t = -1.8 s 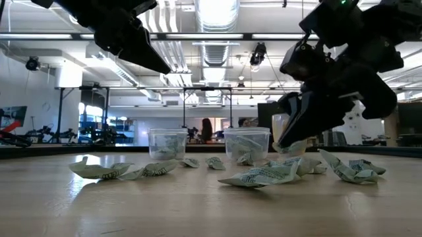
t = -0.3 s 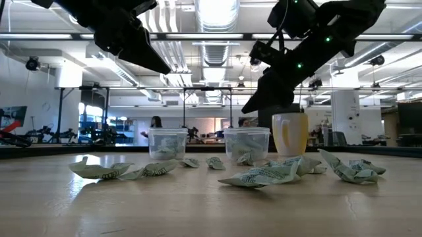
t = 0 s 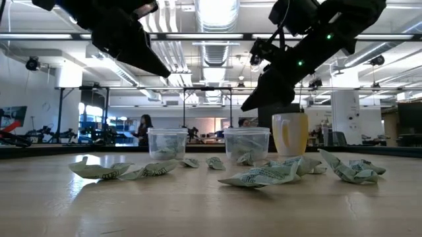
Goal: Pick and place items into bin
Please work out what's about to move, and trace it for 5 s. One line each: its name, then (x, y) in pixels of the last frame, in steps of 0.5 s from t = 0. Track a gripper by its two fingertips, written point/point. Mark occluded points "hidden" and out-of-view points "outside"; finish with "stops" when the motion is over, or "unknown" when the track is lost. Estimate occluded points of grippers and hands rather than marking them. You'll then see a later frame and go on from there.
robot's left gripper: (167, 74)/(166, 75) (148, 119)/(141, 118) (102, 113)/(87, 108) (90, 161)/(73, 162) (97, 159)/(80, 160) (95, 160)/(82, 161) (89, 159)/(89, 159) (109, 129)/(109, 129) (104, 122)/(104, 122) (111, 136)/(94, 136) (110, 142)/(89, 142)
robot's right gripper: (243, 108)/(244, 105) (260, 94)/(257, 92) (280, 102)/(276, 101) stops

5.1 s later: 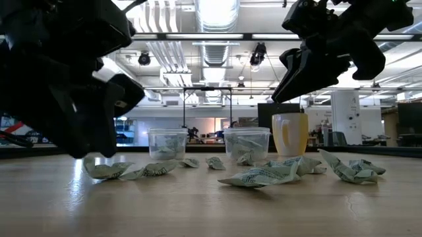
crumpled printed paper wrapper: (106, 170) (112, 155) (118, 140) (125, 125) (168, 86) (169, 107) (168, 130) (167, 140) stops
robot's left gripper: (109, 153)/(88, 154) (103, 168)/(82, 170) (91, 168)/(91, 168) (126, 127)/(126, 127) (170, 91)/(170, 91) (170, 115)/(170, 115) (168, 119)/(168, 119) (169, 116)/(168, 116) (169, 68)/(167, 65) (161, 43)/(157, 39) (165, 46)/(162, 43)

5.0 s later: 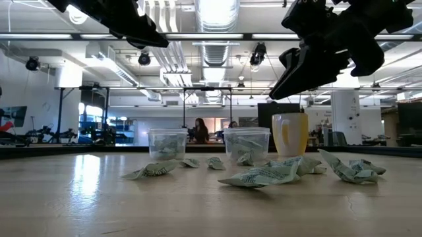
robot's left gripper: (165, 46)/(162, 43) (168, 43)/(165, 41) (168, 44)/(165, 41) (168, 44)/(165, 41) (167, 45)/(164, 42) (167, 45)/(164, 42) (168, 43)/(165, 40) (170, 38)/(167, 34) (145, 65)/(140, 60) (145, 70)/(140, 65) (154, 81)/(151, 77)
robot's right gripper: (275, 97)/(273, 97) (275, 96)/(272, 96) (274, 95)/(271, 95) (266, 83)/(264, 84) (276, 80)/(273, 81) (269, 63)/(267, 65) (257, 31)/(255, 32) (264, 30)/(262, 33) (283, 58)/(281, 60) (300, 68)/(296, 70) (336, 95)/(328, 96)

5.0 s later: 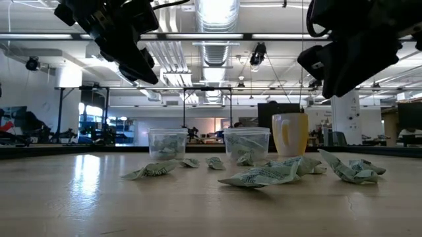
crumpled printed paper wrapper: (282, 165) (282, 165) (282, 165) (282, 165) (282, 165) (282, 165) (282, 165) (282, 165) (281, 165) (279, 148) (262, 104)
robot's left gripper: (154, 81)/(151, 77) (163, 75)/(160, 70) stops
robot's right gripper: (336, 95)/(328, 96) (307, 87)/(300, 88) (296, 139)/(290, 138) (290, 153)/(280, 151) (286, 166)/(276, 163) (281, 145)/(274, 145) (285, 153)/(271, 152) (278, 167)/(267, 164) (274, 168)/(268, 166) (266, 147)/(266, 147) (247, 96)/(247, 96)

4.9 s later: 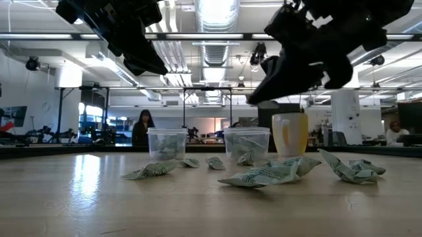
crumpled printed paper wrapper: (265, 103) (250, 107) (246, 102) (243, 98) (240, 103) (254, 145) stops
robot's left gripper: (164, 72)/(161, 68) (165, 71)/(162, 66) (165, 70)/(163, 65) (166, 70)/(163, 65) (167, 70)/(165, 65) (166, 71)/(164, 66) (166, 71)/(164, 66) (161, 80)/(157, 76) (154, 72)/(150, 66) (157, 64)/(154, 58) (157, 63)/(154, 58)
robot's right gripper: (251, 102)/(251, 102) (242, 106)/(242, 106) (242, 115)/(242, 114) (236, 103)/(237, 102) (226, 107)/(227, 106) (237, 121)/(238, 120) (241, 99)/(241, 98) (271, 70)/(269, 70) (303, 47)/(301, 48) (309, 45)/(306, 46) (308, 45)/(305, 46)

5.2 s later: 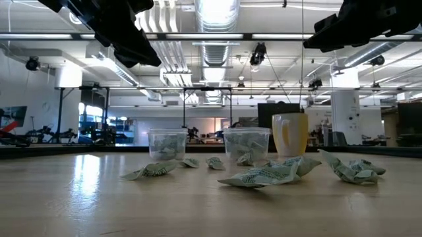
robot's left gripper: (157, 63)/(154, 58) (159, 61)/(156, 56) (170, 45)/(167, 38) (172, 39)/(170, 32) (168, 74)/(165, 67) (150, 68)/(147, 63) (145, 112)/(142, 109) (153, 125)/(151, 121) (163, 119)/(162, 113) (165, 119)/(164, 114) (160, 142)/(158, 138)
robot's right gripper: (308, 45)/(305, 46) (308, 45)/(305, 46) (303, 33)/(301, 35) (305, 33)/(302, 35) (311, 35)/(307, 36) (312, 38)/(308, 39) (312, 38)/(309, 40) (314, 42)/(310, 44) (314, 42)/(310, 44) (314, 43)/(310, 45) (315, 46)/(312, 48)

